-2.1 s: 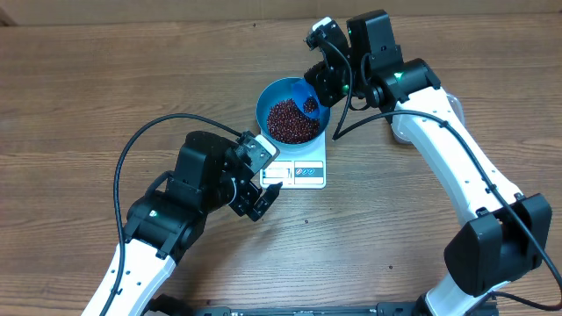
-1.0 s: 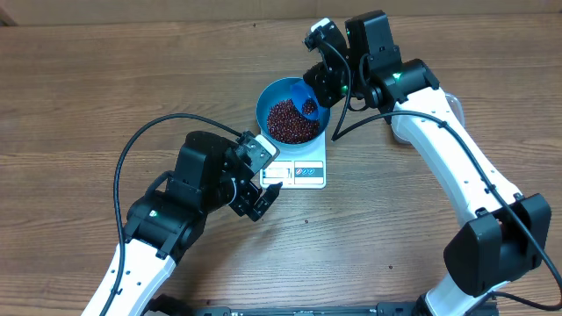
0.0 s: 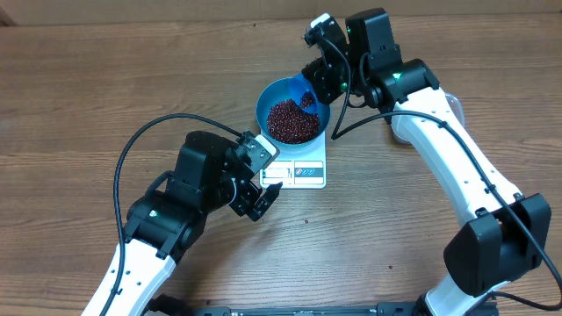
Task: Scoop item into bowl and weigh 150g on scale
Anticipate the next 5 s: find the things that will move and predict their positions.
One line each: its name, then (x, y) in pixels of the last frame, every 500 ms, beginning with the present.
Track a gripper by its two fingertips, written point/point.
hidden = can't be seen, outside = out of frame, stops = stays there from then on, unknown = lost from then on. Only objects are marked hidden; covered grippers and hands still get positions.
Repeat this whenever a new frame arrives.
blue plastic scoop: (308, 91) (308, 92) (308, 92) (308, 92) (325, 71) (353, 54) hidden hidden hidden (444, 100) (441, 104)
robot's right gripper: (308, 72)/(308, 72) (308, 72)/(308, 72) (308, 72)/(308, 72) (307, 72)/(307, 72) (310, 53)/(310, 53) (402, 31)/(402, 31) (457, 60)/(457, 60) (460, 58)/(460, 58) (458, 57)/(458, 57) (459, 68)/(459, 68) (448, 89)/(448, 89)

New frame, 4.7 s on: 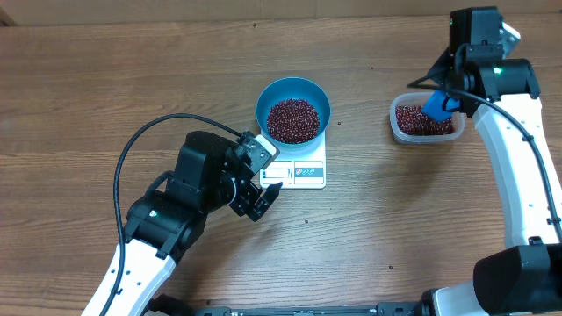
blue plastic scoop: (444, 100) (438, 107) (432, 114) (427, 120) (426, 121) (426, 123) (427, 125) stops
robot's right gripper: (459, 76)/(459, 76) (443, 97)/(443, 97) (445, 93)/(446, 96) (433, 93)/(454, 131) (431, 101)/(452, 139) (438, 150)/(467, 186) (437, 162)/(472, 195) (417, 142)/(465, 161) (427, 167)/(482, 176) (429, 152)/(484, 158) (420, 151)/(473, 156)

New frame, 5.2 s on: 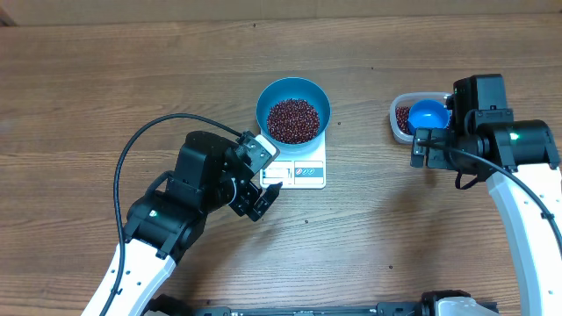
robot's left gripper: (244, 151)/(279, 185) (244, 151)/(279, 185) (244, 151)/(279, 185) (244, 151)/(279, 185) (245, 152)/(279, 185) (252, 160)/(283, 189) (255, 170)/(284, 195) (253, 165)/(282, 190) (253, 165)/(282, 190) (254, 163)/(283, 188) (269, 138)/(298, 167)

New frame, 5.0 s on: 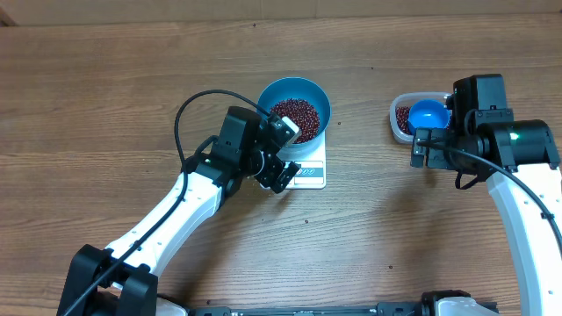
robot's left gripper: (269, 138)/(298, 167) (248, 137)/(286, 151) (250, 138)/(288, 150) (255, 140)/(292, 153) (248, 175)/(288, 188) (247, 183)/(287, 194) (247, 183)/(287, 194) (247, 183)/(287, 194) (244, 179)/(284, 191) (203, 185)/(245, 192) (169, 178)/(215, 185)

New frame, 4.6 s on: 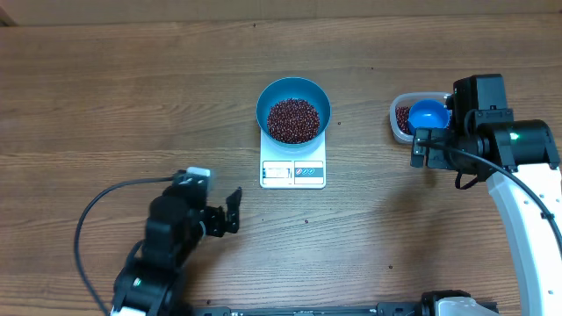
robot's left gripper: (196, 184)/(238, 191) (163, 176)/(210, 182) (154, 181)/(201, 185) stops
robot's right gripper: (419, 151)/(471, 156) (419, 151)/(471, 156) (419, 151)/(471, 156) (419, 151)/(471, 156) (419, 151)/(471, 156) (419, 151)/(471, 156) (417, 147)/(469, 152) (391, 115)/(436, 116) (384, 160)/(427, 147) (378, 186)/(418, 173) (388, 182)/(431, 173)

